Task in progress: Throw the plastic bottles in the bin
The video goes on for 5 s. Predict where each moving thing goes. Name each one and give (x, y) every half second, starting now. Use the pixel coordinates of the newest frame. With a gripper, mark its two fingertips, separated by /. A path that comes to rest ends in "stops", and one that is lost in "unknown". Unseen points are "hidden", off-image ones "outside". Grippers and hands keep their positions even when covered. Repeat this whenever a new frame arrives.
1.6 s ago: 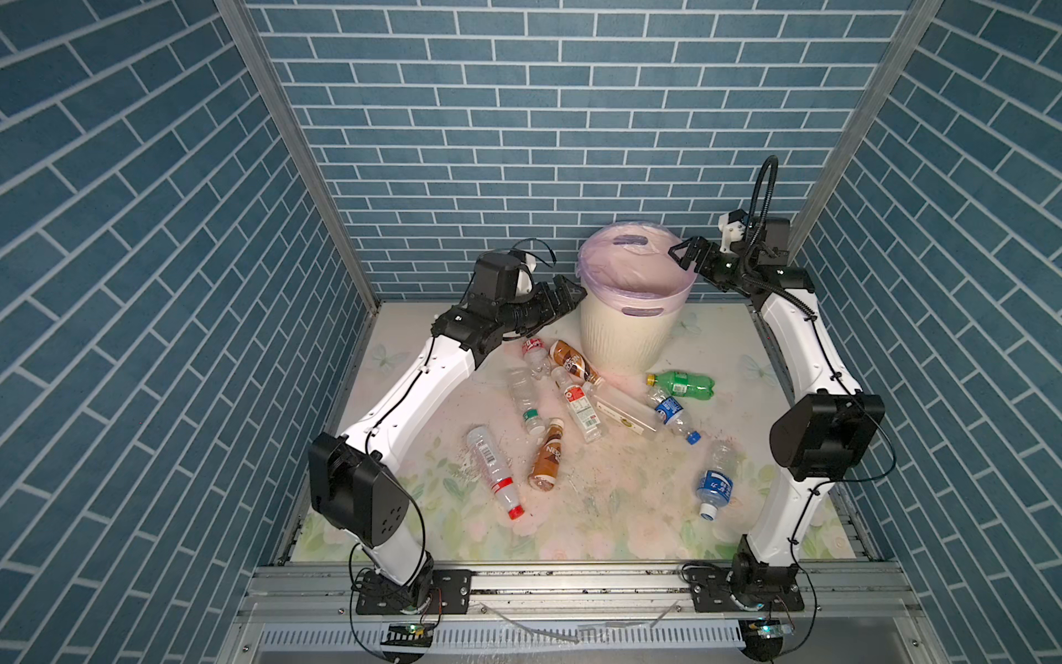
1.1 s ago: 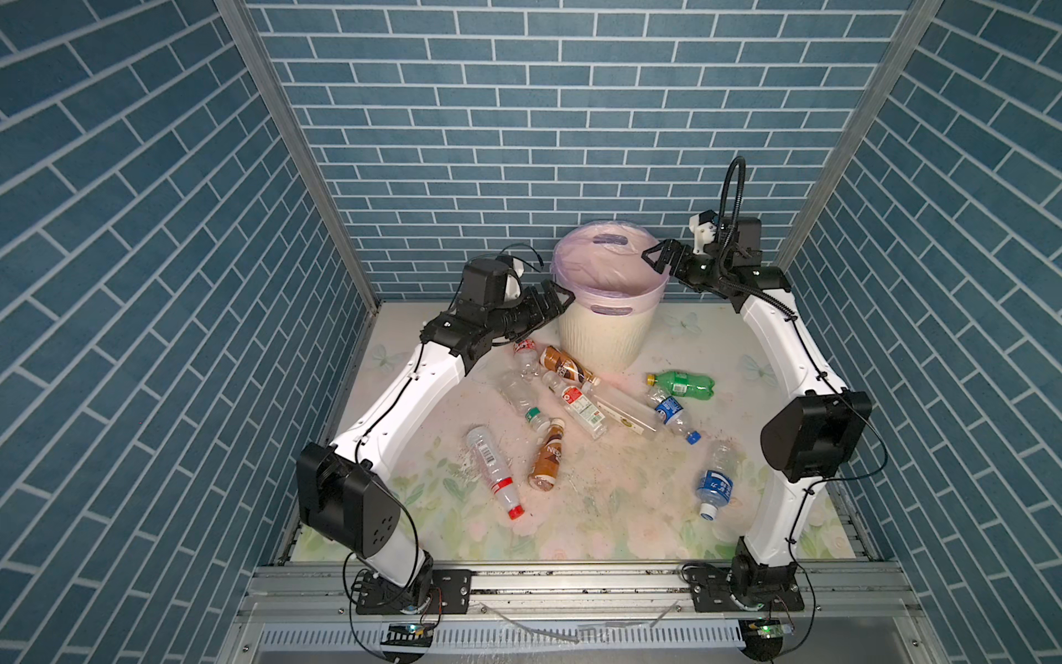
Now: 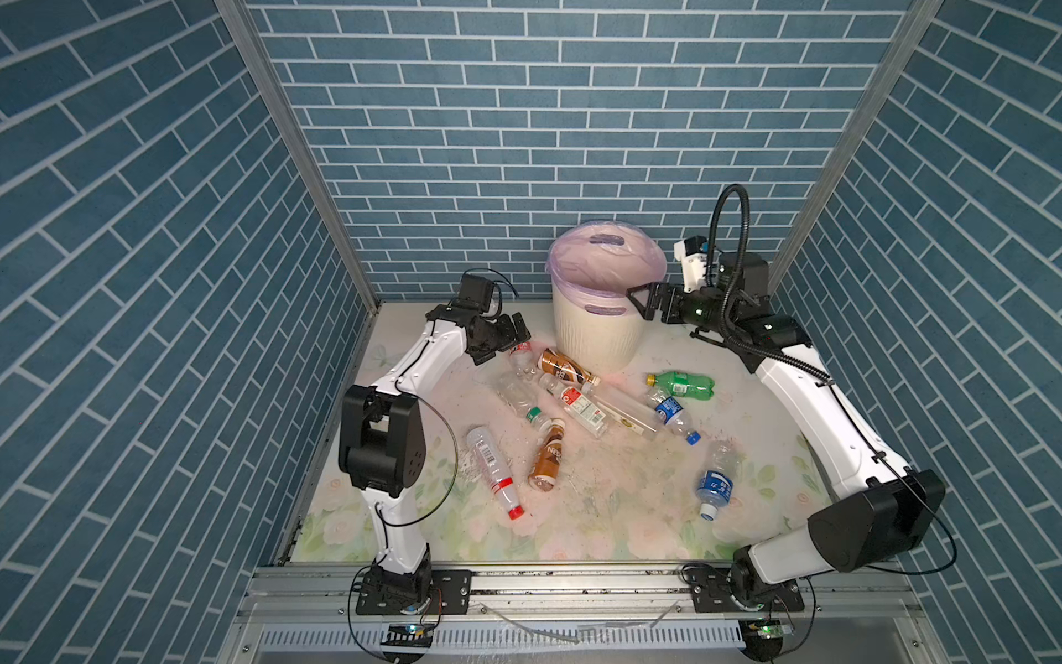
red-label bottle with yellow cap: (523, 357) (522, 357) (521, 357) (516, 356) (509, 347) (522, 320) (534, 295) (538, 286) stops
robot's left gripper: (497, 352)/(529, 335) (495, 362)/(528, 350) (501, 356)/(529, 347) (508, 357)/(527, 351) (504, 343)/(523, 336) (510, 313)/(525, 297) (539, 299)/(545, 278) (543, 295)/(549, 272) (545, 294)/(550, 272) (544, 295)/(550, 271) (541, 295)/(548, 263)
robot's right gripper: (627, 292)/(660, 293) (580, 342)/(610, 333) (578, 340)/(608, 333) (578, 340)/(609, 333) (578, 341)/(608, 334) (574, 329)/(603, 325) (555, 303)/(585, 299) (546, 299)/(575, 295) (542, 300)/(569, 297) stops

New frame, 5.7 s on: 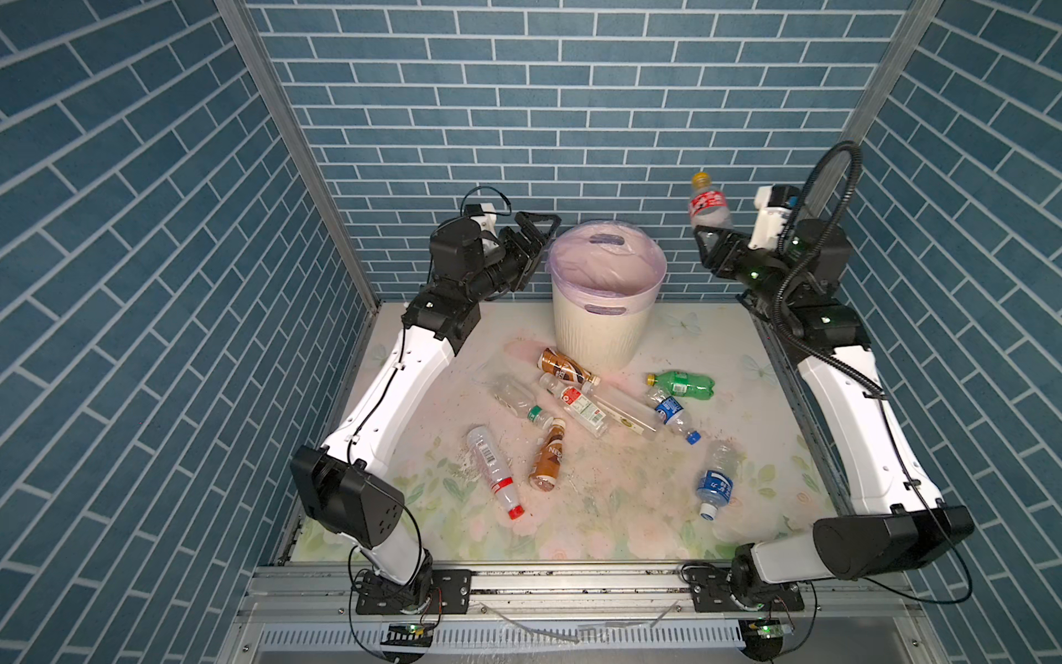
clear bottle with red cap: (493, 468) (493, 468) (493, 468) (493, 468) (493, 468) (493, 468) (493, 468) (493, 468) (492, 466) (489, 436) (489, 382)
robot's left gripper: (542, 253)/(558, 219) (548, 260)/(567, 228) (547, 264)/(567, 232) (537, 299)/(561, 269) (493, 368)/(523, 336) (470, 441)/(507, 414) (461, 458)/(500, 438) (463, 462)/(498, 446) (468, 458)/(492, 447) (465, 420)/(487, 408) (461, 361)/(484, 349)
robot's right gripper: (695, 229)/(718, 234) (678, 236)/(702, 243) (659, 242)/(694, 250) (674, 248)/(709, 257) (660, 291)/(694, 298) (628, 344)/(662, 342) (611, 368)/(645, 362) (609, 375)/(642, 368) (605, 372)/(638, 365) (591, 364)/(622, 359) (571, 340)/(601, 335)

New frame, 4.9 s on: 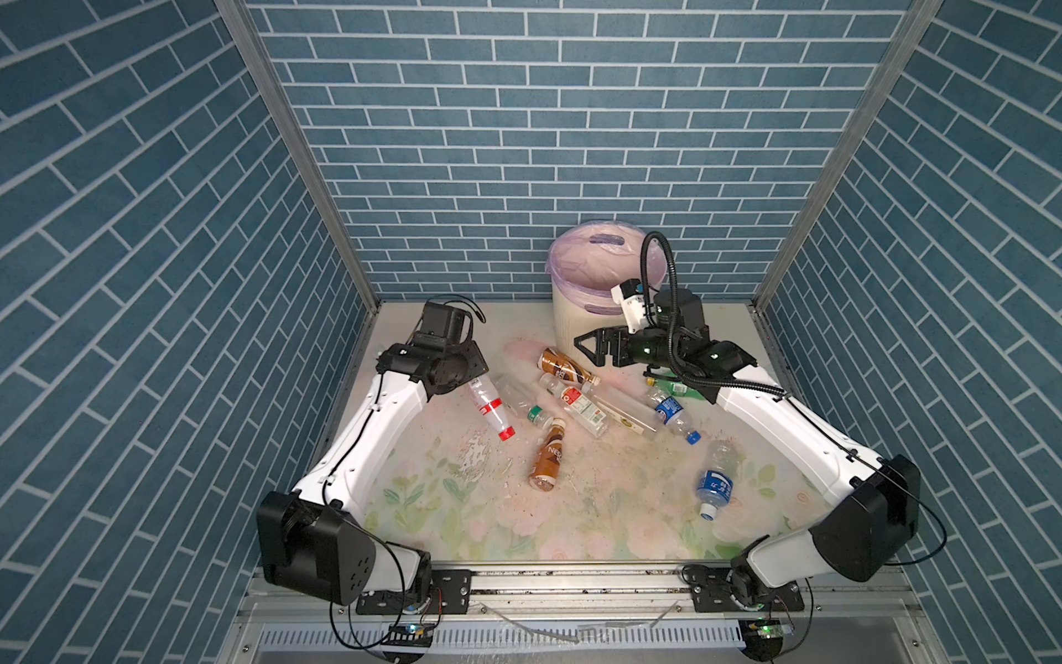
clear bottle with red cap: (484, 393) (506, 337) (539, 307) (553, 305) (558, 304) (561, 305) (575, 287) (687, 234) (749, 168) hidden hidden
robot's left gripper: (460, 373)/(482, 361) (481, 312)/(501, 298) (516, 276)/(535, 263) (528, 277)/(547, 263) (534, 275)/(551, 261) (537, 271)/(558, 253) (531, 264)/(561, 239) (525, 248)/(558, 227) (514, 239)/(550, 221) (513, 254)/(550, 236) (514, 271)/(550, 254)
robot's right gripper: (575, 342)/(606, 337) (561, 316)/(589, 310) (550, 314)/(577, 308) (542, 306)/(565, 302) (540, 305)/(554, 303) (544, 305)/(554, 304) (559, 299)/(567, 299) (667, 246)/(676, 248) (758, 178)/(772, 182) (628, 230)/(661, 241) (656, 206)/(691, 217)

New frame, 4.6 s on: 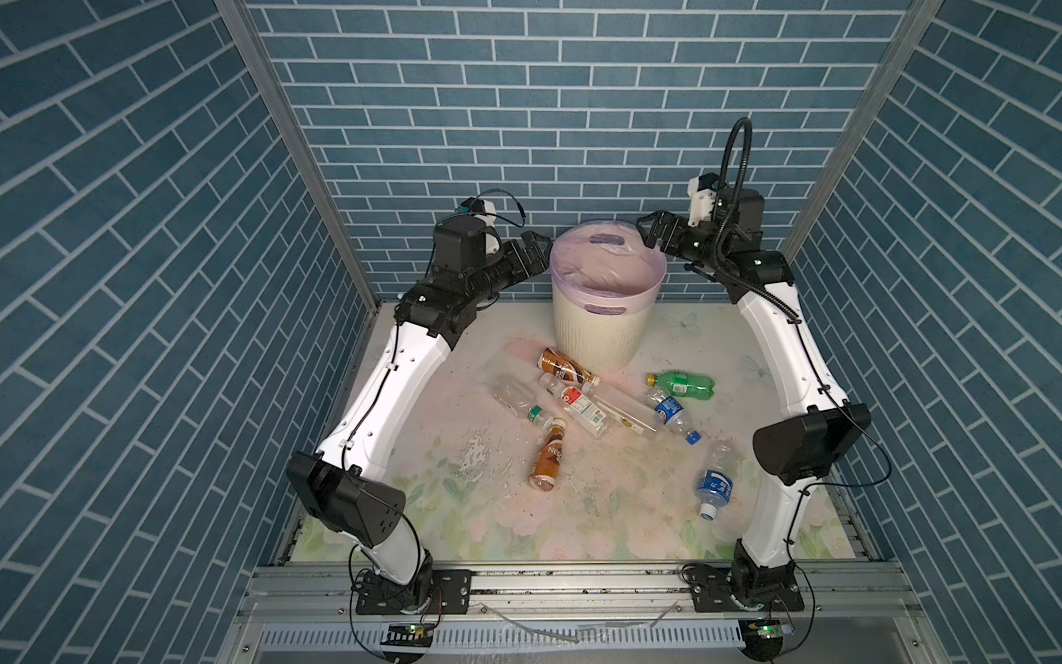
clear bottle with green band: (518, 398) (518, 398) (518, 398) (518, 398) (518, 398) (518, 398) (513, 405) (506, 405) (506, 377) (523, 352) (539, 343)
robot's left gripper: (514, 259)/(550, 242) (513, 279)/(549, 262) (502, 338)/(536, 315) (495, 373)/(528, 349) (495, 392)/(528, 369) (496, 408)/(527, 386) (495, 410)/(517, 393) (493, 405)/(510, 391) (493, 373)/(510, 359) (509, 339)/(525, 324) (529, 323)/(545, 308)
robot's right gripper: (636, 222)/(669, 233) (654, 217)/(689, 228) (636, 277)/(671, 283) (590, 343)/(624, 335) (581, 358)/(614, 347) (580, 359)/(613, 349) (580, 359)/(613, 349) (580, 360)/(613, 349) (576, 365)/(608, 355) (559, 349)/(588, 343) (548, 335)/(573, 334)

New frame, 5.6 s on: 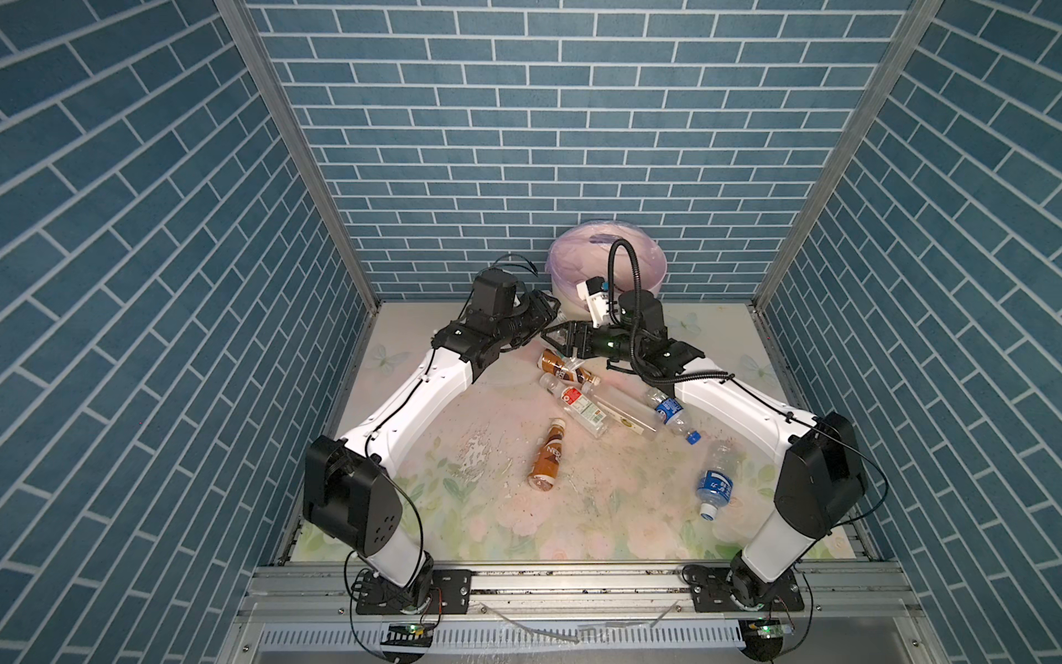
clear bottle with green band: (558, 332) (574, 324) (647, 280) (739, 215) (634, 239) hidden hidden hidden hidden hidden hidden
brown coffee bottle: (546, 456) (546, 456) (546, 456) (546, 456) (546, 456) (546, 456) (546, 456) (546, 456) (545, 456) (541, 449) (536, 397)
robot's left gripper: (542, 319)/(560, 303) (536, 312)/(565, 286) (532, 283)/(562, 259) (544, 275)/(576, 256) (533, 276)/(566, 258) (533, 289)/(566, 270) (531, 347)/(567, 333) (531, 427)/(570, 426) (529, 461)/(564, 465) (526, 466)/(548, 471) (525, 413)/(548, 416)
robot's right gripper: (543, 332)/(561, 331) (549, 331)/(563, 331) (634, 286)/(650, 288) (761, 190)/(783, 196) (623, 239)/(654, 249) (663, 202)/(698, 211) (662, 279)/(698, 289) (662, 343)/(698, 352) (664, 345)/(700, 354) (665, 345)/(700, 354) (655, 342)/(686, 353)

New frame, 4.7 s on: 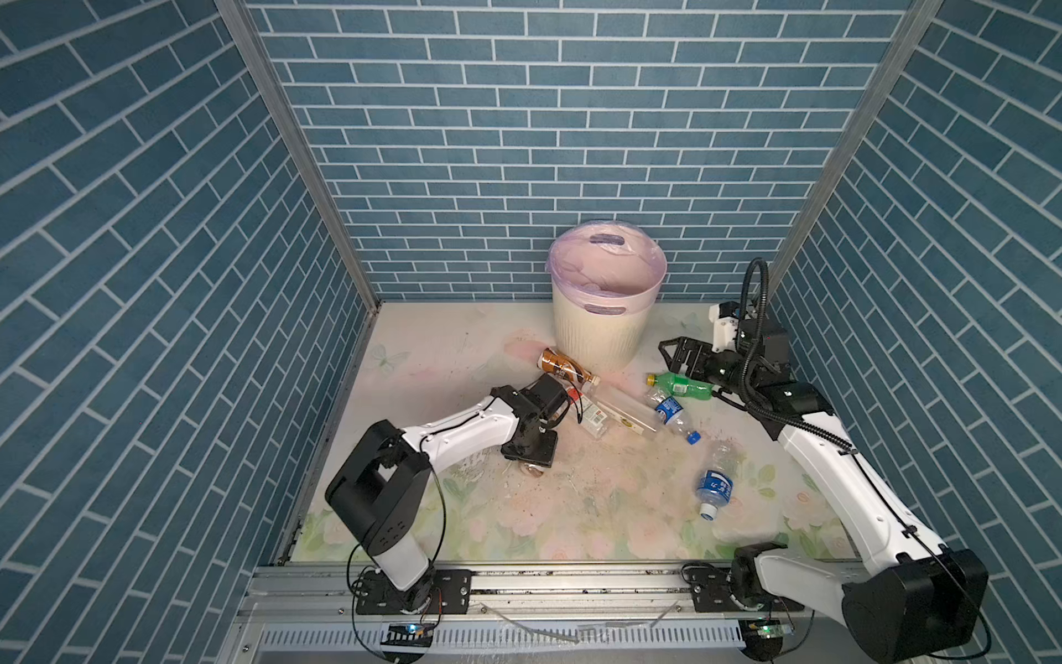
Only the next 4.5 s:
brown coffee bottle: (539, 443) (534, 367) (556, 344) (576, 326) (584, 327) (591, 324) (615, 311) (639, 298) (717, 246) (728, 211)
robot's left gripper: (526, 456)/(548, 461) (525, 386)/(548, 388) (556, 358)/(576, 359) (569, 347)/(588, 347) (577, 348)/(597, 348) (577, 348)/(599, 348) (574, 347)/(602, 348) (566, 334)/(606, 336) (565, 292)/(608, 292) (552, 287)/(594, 285)
robot's right gripper: (662, 345)/(696, 354) (647, 341)/(675, 354) (627, 295)/(650, 308) (592, 284)/(612, 296) (574, 290)/(589, 298) (573, 290)/(580, 294) (575, 291)/(582, 295) (621, 265)/(627, 271) (727, 197)/(735, 204) (741, 158)/(750, 166)

